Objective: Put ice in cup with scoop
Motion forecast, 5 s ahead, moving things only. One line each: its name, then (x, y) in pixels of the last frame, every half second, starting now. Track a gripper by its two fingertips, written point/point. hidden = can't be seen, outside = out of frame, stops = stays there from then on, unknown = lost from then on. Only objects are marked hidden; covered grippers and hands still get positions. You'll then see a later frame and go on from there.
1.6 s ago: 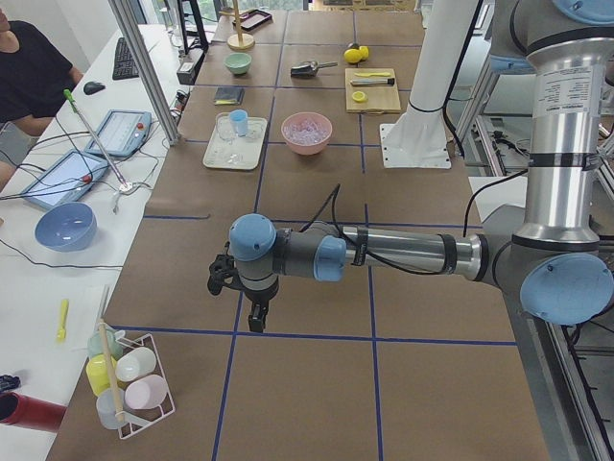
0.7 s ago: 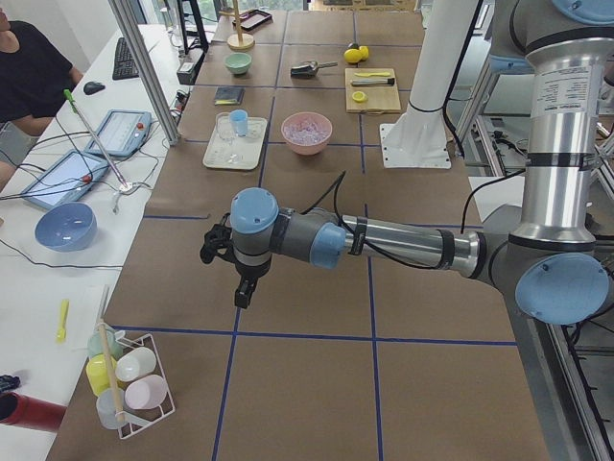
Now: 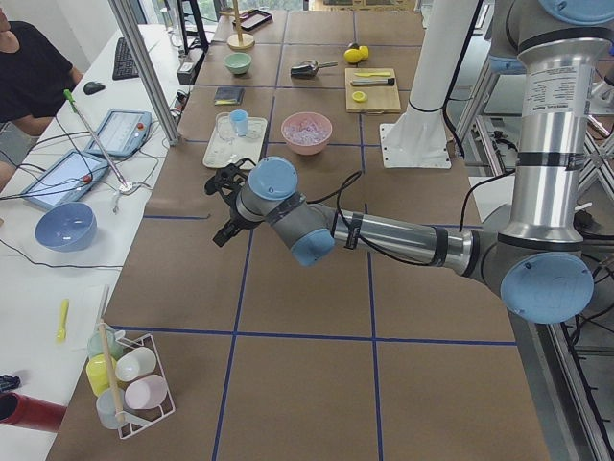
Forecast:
metal scoop: (309, 69) (309, 69) (309, 69) (309, 69) (309, 69) (309, 69) (309, 69) (309, 69) (309, 69) (309, 68) (299, 55)
robot's left gripper: (226, 235)/(250, 214) (243, 214)/(267, 198) (252, 207)/(276, 192) (264, 192)/(289, 182) (261, 180)/(287, 176) (256, 175)/(281, 172) stops
robot's right gripper: (305, 0)/outside (302, 4)/outside (303, 15)/(304, 10) (311, 30)/(313, 23) (318, 50)/(321, 42) (322, 59)/(324, 50) (325, 66)/(327, 56) (327, 70)/(329, 61) (328, 71)/(329, 63) (328, 70)/(328, 68) (323, 62)/(324, 60)

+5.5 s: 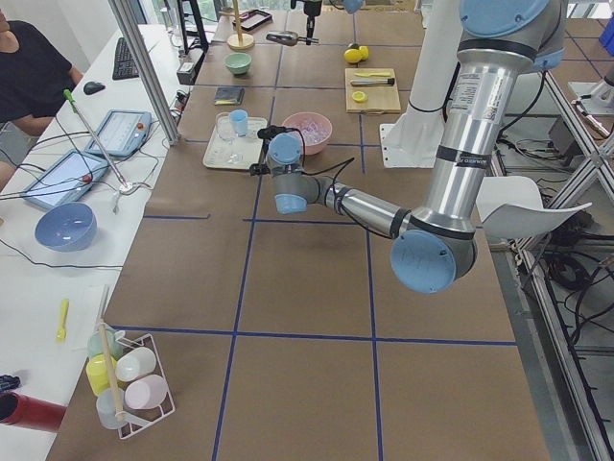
metal scoop: (287, 38) (274, 35) (279, 44) (286, 54) (296, 59) (303, 64) (303, 69) (303, 73) (305, 82) (308, 95) (308, 98)
robot's left gripper: (259, 173)/(284, 169) (259, 169)/(285, 165) (261, 164)/(286, 160) (270, 162)/(294, 157) (291, 164)/(311, 160) (303, 165)/(324, 161) (296, 158)/(318, 155) stops
robot's right gripper: (309, 45)/(309, 43) (296, 41)/(296, 38) (289, 40)/(286, 37) (304, 42)/(300, 40) (311, 47)/(307, 45) (313, 42)/(309, 41) (312, 46)/(308, 45) (313, 49)/(308, 49) (312, 57)/(308, 56) (313, 65)/(309, 65) (313, 66)/(308, 66)

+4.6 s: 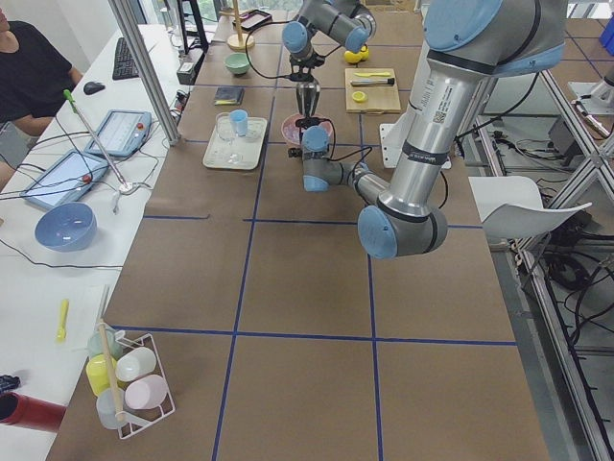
metal scoop: (308, 96) (308, 98) (308, 100) (310, 102) (311, 105) (311, 107) (309, 108) (308, 113) (307, 118) (305, 122) (304, 125)
robot's right gripper: (314, 66)/(309, 65) (313, 66)/(308, 66) (314, 69)/(309, 69) (316, 72)/(312, 72) (317, 75)/(312, 75) (315, 78)/(310, 78) (313, 76)/(308, 76) (311, 77)/(306, 77) (311, 85)/(306, 85) (312, 90)/(307, 90) (309, 98)/(304, 97)

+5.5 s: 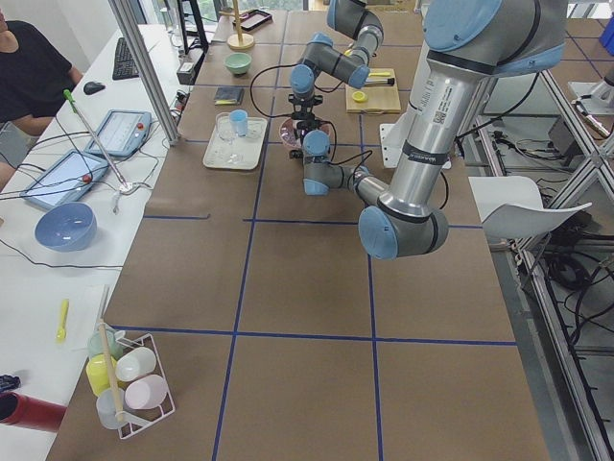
metal scoop: (302, 129) (303, 124) (303, 119) (300, 114) (293, 105) (280, 91) (267, 77) (260, 71) (262, 75) (259, 80) (256, 86)
robot's left gripper: (297, 155)/(319, 152) (297, 155)/(319, 152) (297, 155)/(319, 152) (297, 155)/(319, 153) (297, 156)/(318, 153) (290, 161)/(312, 158) (267, 175)/(290, 167) (231, 187)/(255, 174) (226, 219)/(249, 202) (227, 230)/(248, 212) (227, 235)/(247, 216)
robot's right gripper: (309, 104)/(304, 104) (311, 106)/(307, 106) (313, 109)/(308, 109) (310, 106)/(306, 106) (303, 95)/(298, 94) (292, 69)/(287, 67) (287, 58)/(283, 56) (280, 61)/(276, 59) (284, 63)/(281, 61) (281, 68)/(277, 66) (277, 72)/(274, 69)

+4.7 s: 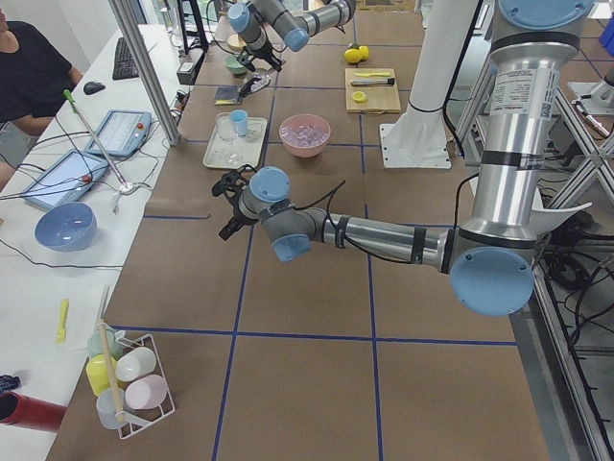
metal scoop: (257, 83) (256, 87) (254, 92) (254, 89) (254, 87) (254, 84) (257, 67) (260, 48) (261, 23) (266, 18) (277, 23)
robot's left gripper: (226, 233)/(247, 214) (227, 235)/(248, 216) (228, 236)/(248, 216) (228, 237)/(249, 217) (229, 237)/(249, 217) (229, 237)/(249, 218) (227, 235)/(247, 215) (227, 234)/(247, 214) (228, 227)/(248, 207) (228, 218)/(248, 198) (231, 229)/(248, 207)
robot's right gripper: (280, 69)/(277, 67) (276, 73)/(273, 71) (277, 72)/(274, 69) (275, 61)/(271, 59) (274, 58)/(270, 56) (273, 56)/(269, 54) (277, 49)/(273, 46) (282, 41)/(279, 38) (286, 21)/(283, 18) (287, 16)/(286, 13) (302, 23)/(301, 20)

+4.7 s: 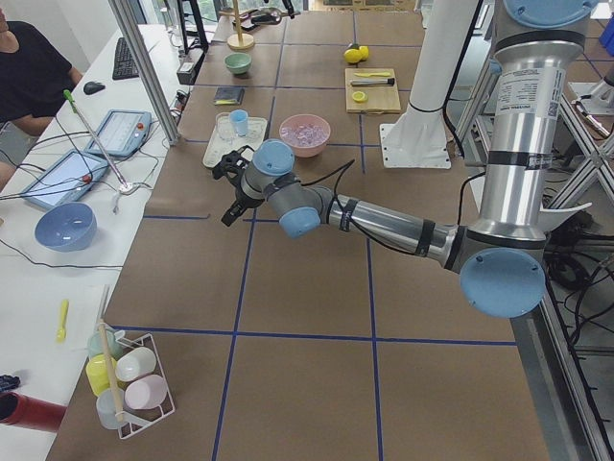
metal scoop: (268, 16) (283, 27) (299, 38) (305, 46) (306, 51) (308, 57) stops
robot's left gripper: (228, 220)/(248, 200) (233, 232)/(250, 210) (237, 236)/(252, 213) (238, 239)/(253, 215) (238, 237)/(253, 214) (238, 237)/(253, 214) (238, 237)/(253, 214) (234, 249)/(249, 225) (235, 308)/(251, 277) (261, 345)/(272, 309) (262, 341)/(268, 305)
robot's right gripper: (292, 17)/(290, 15) (309, 25)/(308, 23) (320, 38)/(320, 36) (328, 51)/(328, 49) (329, 58)/(329, 56) (329, 59)/(329, 53) (317, 42)/(318, 34) (304, 11)/(305, 4) (305, 5)/outside stops

